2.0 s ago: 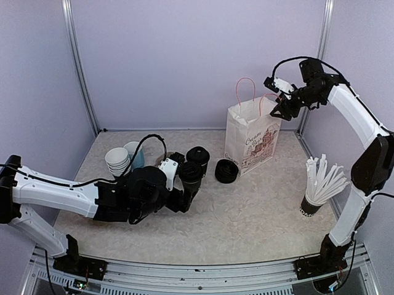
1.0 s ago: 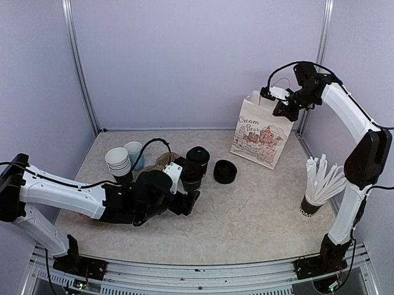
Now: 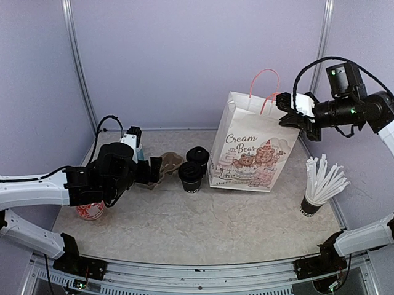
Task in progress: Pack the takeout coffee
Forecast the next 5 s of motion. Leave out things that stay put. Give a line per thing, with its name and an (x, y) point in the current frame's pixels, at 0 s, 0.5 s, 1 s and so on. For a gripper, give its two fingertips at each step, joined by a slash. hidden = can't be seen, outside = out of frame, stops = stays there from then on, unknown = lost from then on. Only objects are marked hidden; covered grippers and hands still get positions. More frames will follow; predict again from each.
white printed paper bag: (251, 143) (244, 175) (249, 191) (260, 200) (247, 198) (250, 194) stops
robot's left gripper: (133, 156)/(160, 159) (128, 151)/(154, 152) (128, 151)/(151, 153) (145, 156)/(161, 160) (160, 154)/(175, 160) (198, 128)/(210, 140) (239, 144)/(244, 155) (243, 152)/(243, 153) (241, 156)/(243, 163) (201, 134)/(213, 150) (152, 149)/(163, 153)
robot's right gripper: (280, 123)/(280, 123) (272, 155)/(272, 155) (260, 168)/(259, 159) (262, 172)/(259, 154) (252, 165)/(249, 153) (252, 181)/(248, 166) (255, 182)/(250, 167) (256, 183)/(251, 161) (261, 173)/(254, 147) (277, 145)/(275, 122) (284, 129)/(286, 111)

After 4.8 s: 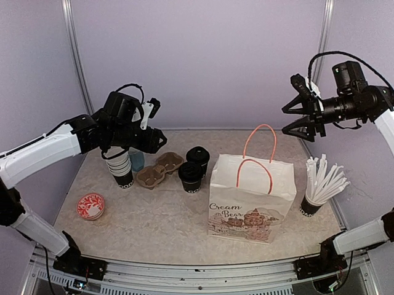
brown cardboard cup carrier: (159, 170) (159, 170) (159, 170) (159, 170) (159, 170) (159, 171) (162, 164) (182, 117) (225, 114) (251, 128) (257, 138)
robot's left gripper: (153, 137)/(166, 142) (156, 159)/(166, 162) (154, 167)/(163, 171) (157, 166)/(164, 169) (158, 167)/(164, 170) (158, 168)/(164, 171) (158, 167)/(163, 169) (170, 116)/(175, 119) (214, 98)/(217, 103) (247, 133)/(249, 139) (251, 136)/(253, 142)
robot's right gripper: (283, 130)/(284, 111) (281, 130)/(284, 114) (278, 131)/(281, 116) (277, 135)/(279, 120) (277, 138)/(279, 123) (276, 140)/(278, 125) (276, 139)/(278, 125) (278, 140)/(279, 125) (281, 152)/(280, 137) (281, 167)/(279, 152) (293, 166)/(294, 150)

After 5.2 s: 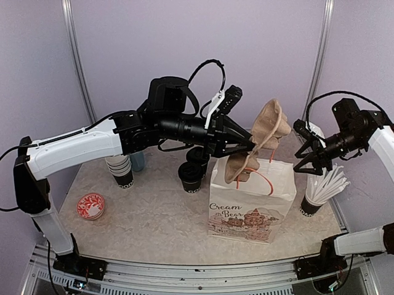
white printed paper bag: (251, 198) (246, 200) (235, 203) (223, 208) (216, 209) (212, 209) (212, 208) stops
brown cardboard cup carrier: (257, 141) (253, 154) (241, 168) (225, 182) (216, 193) (211, 200) (211, 206) hidden hidden hidden hidden
robot's left gripper: (252, 140)/(253, 146) (250, 150)/(251, 156) (236, 170)/(237, 177) (218, 181)/(222, 187) (210, 194)/(214, 200) (209, 204)/(213, 209) (208, 214)/(212, 220) (210, 206)/(218, 217) (222, 165)/(231, 178) (172, 106)/(189, 117) (148, 124)/(164, 128)
robot's right gripper: (295, 169)/(297, 156) (288, 180)/(288, 171) (270, 183)/(268, 175) (269, 181)/(267, 172) (269, 186)/(266, 177) (268, 190)/(265, 181) (267, 193)/(264, 185) (265, 191)/(262, 182) (262, 174)/(258, 165) (236, 158)/(230, 146) (213, 166)/(211, 164)

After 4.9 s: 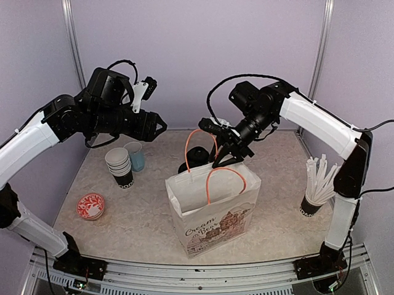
white printed paper bag: (213, 206) (223, 207) (241, 205) (242, 205) (242, 205) stops
black lidded coffee cup: (191, 177) (191, 177) (191, 177) (191, 177) (190, 176) (187, 172) (183, 169) (183, 168) (183, 168) (177, 173) (170, 182)
black lidded coffee cup: (198, 162) (198, 162) (198, 162) (198, 162) (198, 162) (199, 160) (198, 154) stops
robot's left gripper: (149, 122)/(165, 127) (158, 137)/(172, 143) (175, 160)/(189, 170) (184, 162)/(199, 174) (184, 163)/(198, 177) (185, 164)/(196, 175) (171, 150)/(187, 162) (175, 148)/(192, 157) (175, 152)/(192, 161) (176, 154)/(190, 162) (162, 166)/(177, 175)
robot's right gripper: (214, 168)/(210, 162) (224, 168)/(224, 168) (248, 162)/(248, 161) (248, 162)/(248, 162) (248, 162)/(248, 162) (248, 163)/(248, 163) (247, 164)/(246, 163) stops

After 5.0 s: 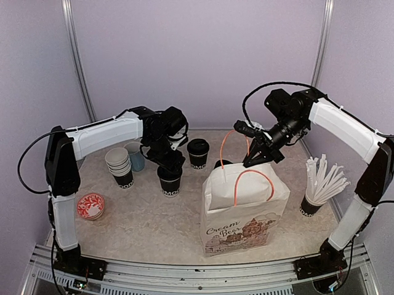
white printed paper bag: (242, 208) (241, 210) (240, 213) (240, 214) (239, 216) (238, 215) (233, 209) (225, 198) (217, 196) (217, 196) (214, 195)
black lidded coffee cup: (170, 181) (164, 198) (161, 206) (161, 207) (161, 207) (159, 200) (157, 171) (165, 124) (187, 137) (204, 162) (207, 184)
robot's left gripper: (164, 164)/(179, 173) (156, 183)/(172, 195) (151, 187)/(170, 201) (149, 189)/(167, 203) (151, 193)/(168, 206) (153, 193)/(168, 205) (139, 149)/(157, 157) (140, 115)/(160, 123) (160, 126)/(179, 137) (186, 151)/(203, 166) (197, 179)/(210, 200)
robot's right gripper: (245, 166)/(245, 166) (242, 168)/(242, 168) (241, 169)/(241, 169) (240, 171)/(239, 171) (240, 172)/(240, 172) (239, 172)/(239, 172) (231, 164)/(231, 164) (228, 158)/(227, 158) (224, 157)/(224, 157) stops

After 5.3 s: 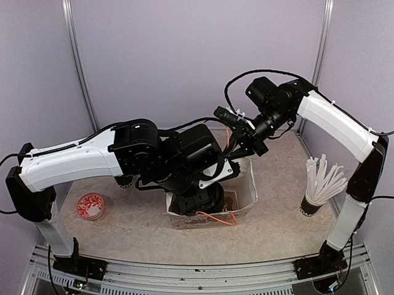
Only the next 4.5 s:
white printed paper bag: (211, 194) (215, 201) (216, 206) (215, 219) (212, 233) (209, 234) (206, 235) (203, 230) (201, 223) (201, 216)
brown cardboard cup carrier: (209, 206) (211, 210) (213, 215) (213, 220) (213, 224) (210, 224) (207, 224) (206, 221) (206, 222) (207, 225)
black lidded coffee cup: (208, 198) (207, 203) hidden hidden (193, 226) (190, 225) (186, 224) (184, 220) hidden (186, 227)
robot's left gripper: (200, 184)/(209, 207) (200, 184)/(207, 208) (198, 198)/(202, 224) (196, 214)/(200, 240) (185, 221)/(187, 245) (184, 218)/(187, 242) (181, 218)/(183, 243) (177, 211)/(180, 234) (176, 209)/(181, 232) (180, 213)/(185, 236)
robot's right gripper: (223, 159)/(223, 159) (224, 163)/(223, 163) (228, 167)/(224, 161) (233, 141)/(229, 132) (208, 173)/(208, 168) (204, 183)/(204, 178) (200, 196)/(200, 191) (200, 198)/(200, 193) (200, 201)/(199, 196) (202, 206)/(202, 202)

